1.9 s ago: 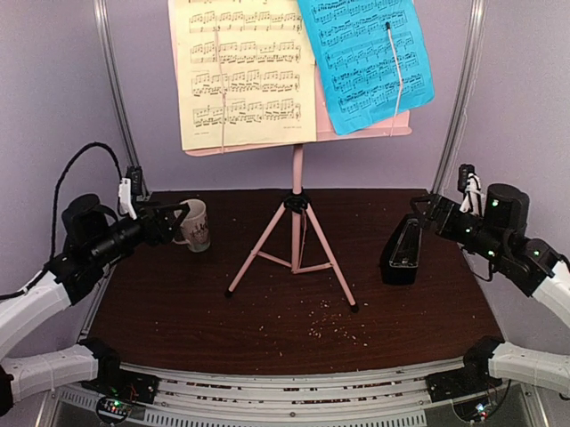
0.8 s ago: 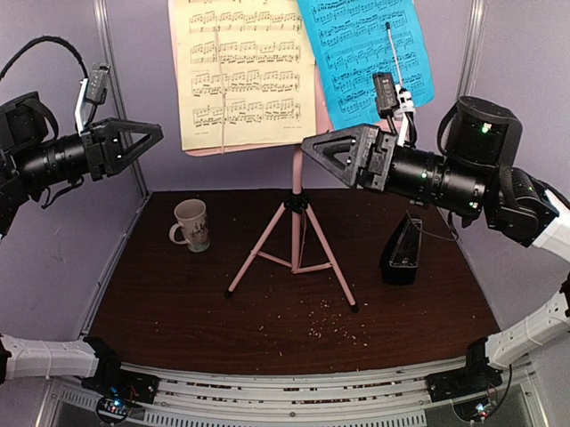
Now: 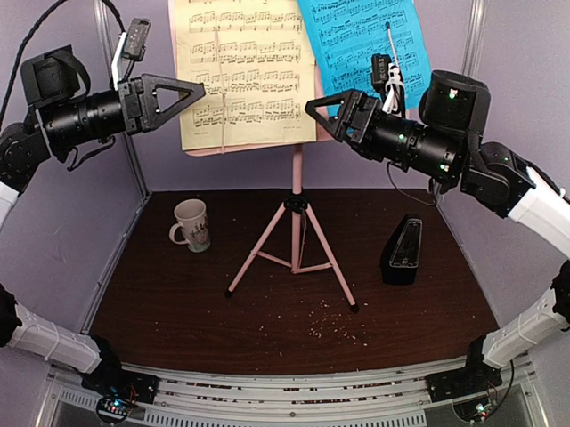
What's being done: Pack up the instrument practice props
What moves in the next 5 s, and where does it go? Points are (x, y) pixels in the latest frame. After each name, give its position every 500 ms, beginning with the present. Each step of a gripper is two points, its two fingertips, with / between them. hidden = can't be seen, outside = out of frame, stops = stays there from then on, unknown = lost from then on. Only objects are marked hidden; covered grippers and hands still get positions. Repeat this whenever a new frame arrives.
yellow sheet music page: (245, 69) (245, 70) (244, 71) (244, 74) (221, 72) (216, 72) (264, 66) (343, 70) (349, 147) (339, 247) (374, 286)
left gripper: (203, 87)/(205, 92) (222, 84)/(223, 88) (230, 77)/(231, 82) (234, 78)/(235, 83) (231, 79)/(232, 83) (230, 79)/(231, 83) (229, 77)/(230, 82) (223, 80)/(224, 84) (207, 108)/(211, 116) (197, 164)/(210, 181) (196, 207)/(213, 223)
right gripper: (306, 104)/(305, 109) (293, 100)/(292, 104) (286, 100)/(285, 105) (285, 100)/(284, 104) (258, 92)/(257, 96) (247, 87)/(246, 91) (299, 78)/(298, 82) (383, 77)/(382, 82) (394, 173)/(393, 178) (384, 273)/(384, 278) (409, 297)/(409, 301)

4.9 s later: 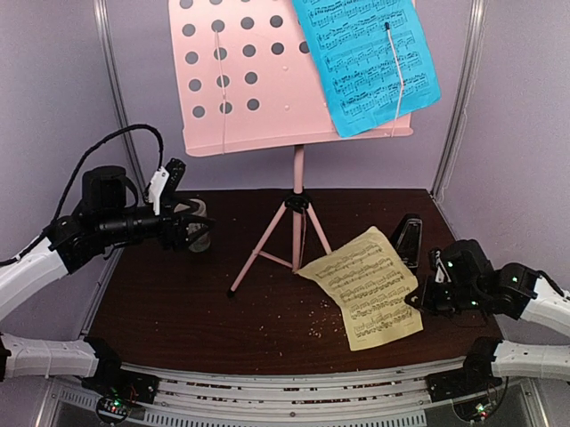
yellow sheet music page: (370, 287) (410, 280) (441, 283) (441, 291) (436, 301) (437, 306) stops
blue sheet music page: (369, 57) (368, 57) (368, 57) (368, 57) (368, 57) (368, 57) (368, 57) (368, 57) (369, 58) (359, 58) (344, 59)
pink music stand: (294, 114) (294, 114) (294, 114) (294, 114) (294, 114) (294, 114) (294, 114) (294, 114) (295, 115) (289, 115) (281, 115)
left gripper: (198, 206)/(214, 222) (190, 209)/(208, 226) (191, 213)/(210, 230) (191, 213)/(210, 230) (191, 213)/(210, 230) (195, 219)/(205, 228) (199, 226)/(202, 230) (202, 232)/(204, 235) stops
right gripper: (405, 297)/(405, 301) (438, 301)/(438, 305) (458, 304)/(458, 308) (454, 296)/(457, 307) (447, 274)/(453, 309) (404, 240)/(411, 263) (357, 226)/(363, 236) (321, 238)/(326, 248) (312, 238)/(318, 248) (302, 237)/(307, 250) (286, 235)/(291, 253)

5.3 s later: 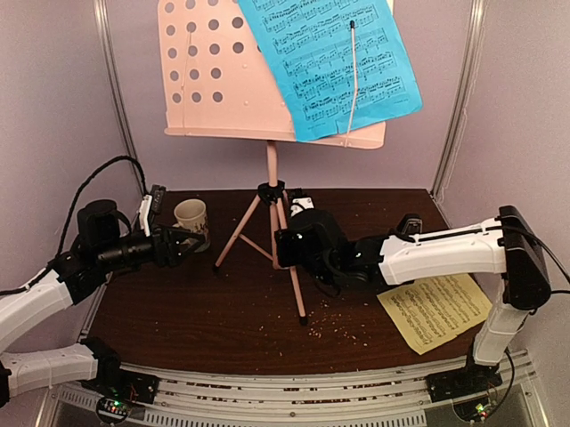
blue sheet music page: (334, 60) (334, 60) (334, 60) (334, 60) (334, 60) (335, 60) (382, 57) (442, 77) (458, 158) (452, 258) (438, 280)
left gripper: (204, 237)/(206, 239) (198, 219)/(199, 223) (238, 173)/(248, 182) (321, 111)/(326, 118) (366, 85)/(367, 89) (368, 82)/(369, 86) (364, 81)/(365, 85) (367, 86)/(368, 90) (355, 104)/(357, 109) (320, 134)/(323, 141) (286, 185)/(295, 197)
right gripper: (276, 234)/(281, 255) (327, 228)/(331, 248) (413, 153)/(420, 173) (420, 107)/(423, 127) (407, 86)/(407, 95) (397, 82)/(396, 86) (428, 89)/(427, 93) (475, 118)/(474, 122) (484, 185)/(482, 189) (469, 245)/(468, 249) (451, 262)/(450, 266)

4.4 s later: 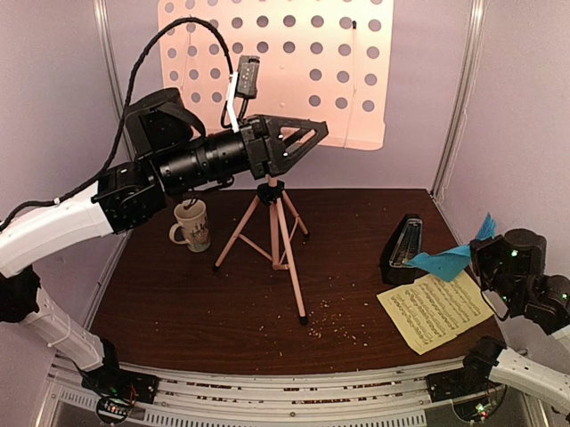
blue sheet music page: (455, 254) (440, 276) (429, 294) (439, 289) (444, 294) (436, 312) stops
left gripper: (326, 125)/(328, 132) (292, 176)/(300, 187) (260, 223)/(271, 235) (238, 238)/(240, 242) (213, 227)/(221, 234) (203, 222)/(222, 241) (227, 213)/(244, 238) (250, 199)/(262, 221) (258, 192)/(268, 210) (260, 190)/(267, 202) (259, 188)/(266, 197)
right gripper: (472, 242)/(471, 246) (454, 259)/(453, 263) (440, 270)/(441, 278) (452, 251)/(456, 274) (463, 220)/(467, 246) (442, 205)/(446, 225) (428, 217)/(434, 237) (418, 220)/(426, 239) (404, 223)/(414, 243) stops

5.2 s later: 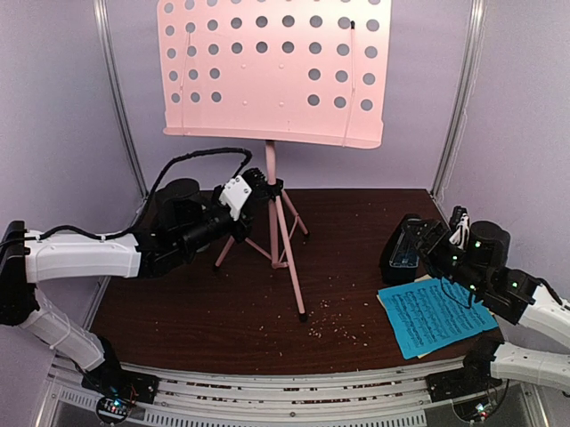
left gripper: (259, 187)/(266, 196) (251, 188)/(266, 199) (257, 185)/(267, 198) (261, 187)/(269, 196) (264, 191)/(268, 196) (261, 192)/(264, 196) (259, 192)/(261, 197) (253, 194)/(256, 198) (234, 204)/(246, 217) (231, 206)/(247, 228) (252, 196)/(262, 219)
right gripper: (405, 224)/(417, 247) (405, 227)/(416, 249) (404, 227)/(415, 249) (404, 227)/(415, 249) (403, 227)/(415, 249) (403, 227)/(414, 250) (401, 227)/(413, 249) (394, 226)/(405, 249) (387, 226)/(399, 249) (388, 226)/(400, 248) (393, 225)/(404, 247)

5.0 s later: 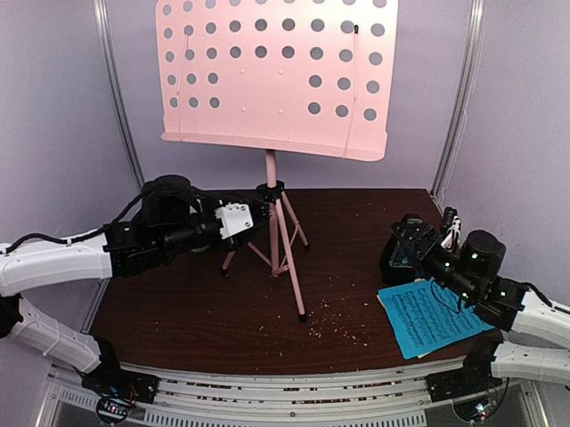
left gripper: (252, 197)/(262, 219) (259, 191)/(267, 210) (262, 190)/(269, 203) (263, 187)/(270, 198) (248, 208)/(265, 223) (227, 217)/(258, 234) (229, 227)/(260, 242) (231, 227)/(263, 241) (229, 229)/(260, 244) stops
right gripper: (393, 225)/(404, 247) (392, 228)/(403, 250) (394, 229)/(405, 251) (394, 229)/(405, 251) (386, 229)/(397, 250) (333, 203)/(345, 216) (288, 191)/(298, 202) (265, 167)/(268, 172) (262, 161)/(264, 165) (262, 155)/(264, 159) (251, 153)/(254, 157)

